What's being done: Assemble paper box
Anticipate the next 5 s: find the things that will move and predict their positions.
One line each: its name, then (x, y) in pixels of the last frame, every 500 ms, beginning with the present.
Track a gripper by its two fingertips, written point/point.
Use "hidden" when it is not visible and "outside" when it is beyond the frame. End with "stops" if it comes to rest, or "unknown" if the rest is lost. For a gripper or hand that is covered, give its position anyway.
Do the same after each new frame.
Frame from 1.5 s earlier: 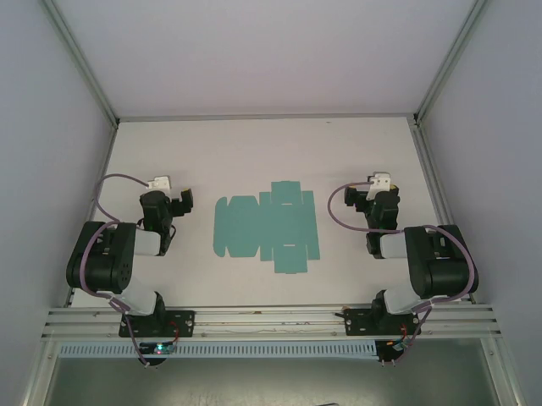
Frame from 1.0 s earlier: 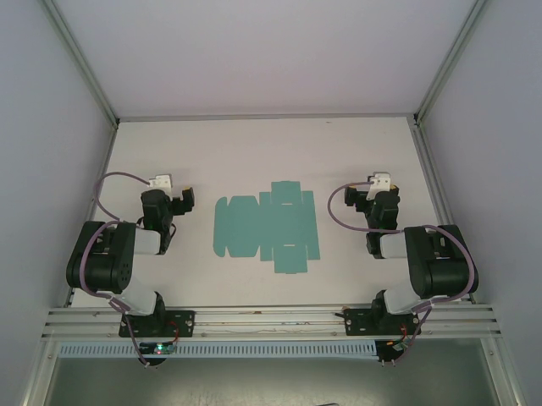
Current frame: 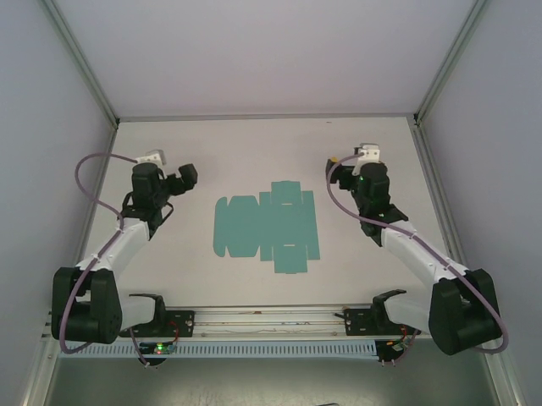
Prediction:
teal paper box blank: (270, 227) (270, 227) (271, 227) (271, 227) (279, 222) (280, 222) (283, 195) (285, 178) (285, 175) stops
robot's left gripper: (164, 174)/(190, 166) (210, 212)/(233, 205) (214, 216)/(234, 210) (220, 215)/(237, 208) (242, 193)/(253, 188) (245, 206)/(252, 204) (246, 190)/(247, 190) (243, 175)/(243, 175) stops
robot's right gripper: (335, 158)/(365, 159) (308, 209)/(322, 210) (308, 214)/(314, 215) (309, 215)/(313, 216) (310, 215)/(313, 215) (308, 213)/(312, 214) (323, 190)/(340, 194) (326, 186)/(337, 185) (337, 184)/(347, 184) (333, 181)/(341, 178) (329, 182)/(333, 181)

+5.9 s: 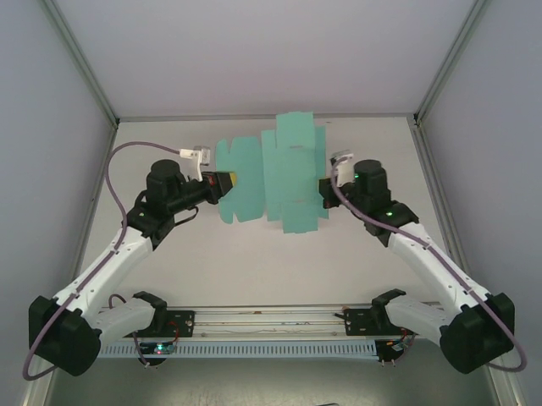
teal paper box blank: (275, 174) (275, 191) (276, 207) (277, 220) (278, 219) (277, 218) (274, 222) (276, 214) stops
robot's left gripper: (235, 175)/(235, 175) (226, 212)/(237, 210) (208, 214)/(234, 207) (237, 173)/(253, 167) (246, 182)/(258, 176) (259, 185)/(265, 181) (265, 182)/(267, 179) (223, 181)/(245, 171) (226, 204)/(241, 199) (247, 201)/(253, 202) (255, 206)/(255, 206)
robot's right gripper: (319, 179)/(319, 179) (304, 181)/(304, 181) (291, 185)/(292, 184) (284, 184)/(284, 183) (284, 184)/(285, 183) (284, 183)/(284, 183) (285, 189)/(285, 188) (297, 182)/(297, 181) stops

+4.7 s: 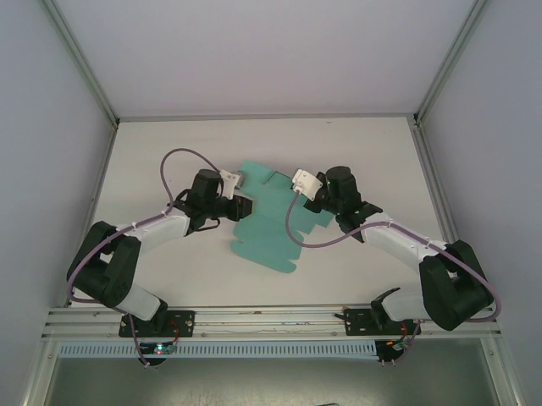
teal paper box blank: (277, 215) (274, 215) (274, 215) (277, 218) (275, 219) (270, 218) (267, 216) (266, 224) (270, 239) (273, 235) (276, 232)
robot's left gripper: (252, 204)/(254, 204) (255, 204)/(256, 204) (255, 204)/(261, 206) (261, 209)/(273, 215) (244, 204)/(264, 210) (240, 200)/(257, 206) (248, 203)/(255, 205) (251, 209)/(252, 209) (248, 214)/(252, 213) (230, 202)/(245, 201) (216, 180)/(240, 189)
robot's right gripper: (299, 182)/(299, 181) (298, 181)/(298, 181) (295, 183)/(296, 183) (297, 185)/(297, 184) (298, 185)/(298, 185) (294, 187)/(294, 186) (291, 186)/(292, 186) (286, 192)/(286, 192) (282, 205)/(282, 204) (284, 199)/(284, 198) (285, 195)/(285, 195)

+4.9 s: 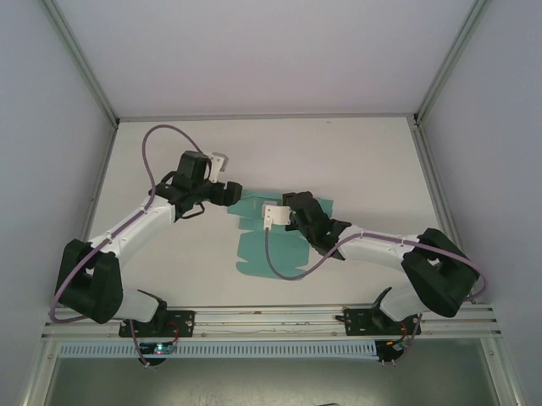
robot's left gripper: (216, 182)/(239, 188) (227, 187)/(242, 202) (241, 200)/(241, 200) (241, 198)/(241, 198) (239, 194)/(239, 194) (241, 201)/(241, 201) (245, 203)/(245, 203) (262, 207)/(262, 207) (254, 205)/(266, 211) (204, 188)/(235, 188) (216, 206)/(238, 207)
robot's right gripper: (283, 196)/(283, 196) (286, 197)/(286, 197) (286, 199)/(286, 198) (294, 195)/(295, 186) (289, 190)/(289, 190) (289, 196)/(289, 196) (291, 194)/(291, 194) (293, 194)/(293, 194) stops

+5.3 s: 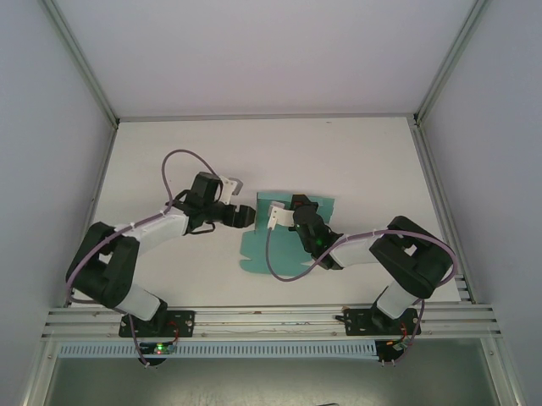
teal paper box blank: (285, 232) (287, 230) (288, 224) (289, 221) (289, 224) (290, 226) (290, 226) (290, 228) (288, 228) (288, 224) (289, 221)
robot's left gripper: (237, 209)/(255, 214) (248, 211)/(264, 218) (249, 198)/(265, 205) (237, 205)/(254, 212) (236, 197)/(255, 206) (250, 202)/(266, 211) (255, 199)/(272, 209) (250, 205)/(268, 217) (254, 204)/(271, 216) (261, 202)/(268, 206) (262, 203)/(269, 207)
robot's right gripper: (293, 195)/(293, 195) (294, 196)/(295, 196) (299, 184)/(299, 184) (295, 193)/(296, 192) stops

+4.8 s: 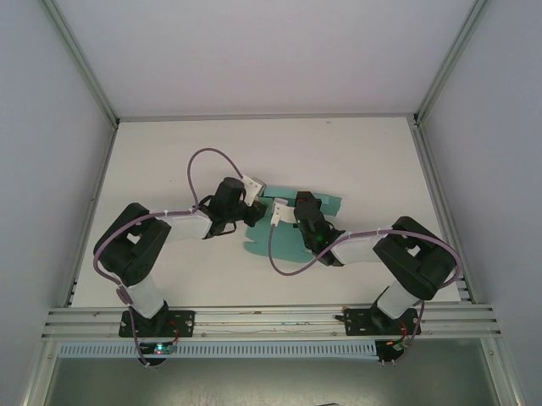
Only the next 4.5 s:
teal paper box blank: (290, 222) (289, 221) (288, 221) (287, 220) (286, 217) (285, 213) (289, 213) (291, 213) (287, 212) (286, 209)
robot's left gripper: (262, 203)/(266, 205) (259, 205)/(267, 210) (264, 203)/(272, 209) (264, 201)/(273, 207) (264, 199)/(269, 202) (262, 196)/(266, 197) (266, 199)/(269, 201) (264, 198)/(274, 204) (257, 191)/(272, 197) (259, 193)/(264, 195)
robot's right gripper: (299, 193)/(299, 193) (297, 193)/(297, 192) (298, 192)/(298, 192) (298, 191)/(298, 191) (298, 191)/(298, 191) (295, 186)/(295, 186) (303, 181)/(305, 178) (300, 180)/(300, 180) stops

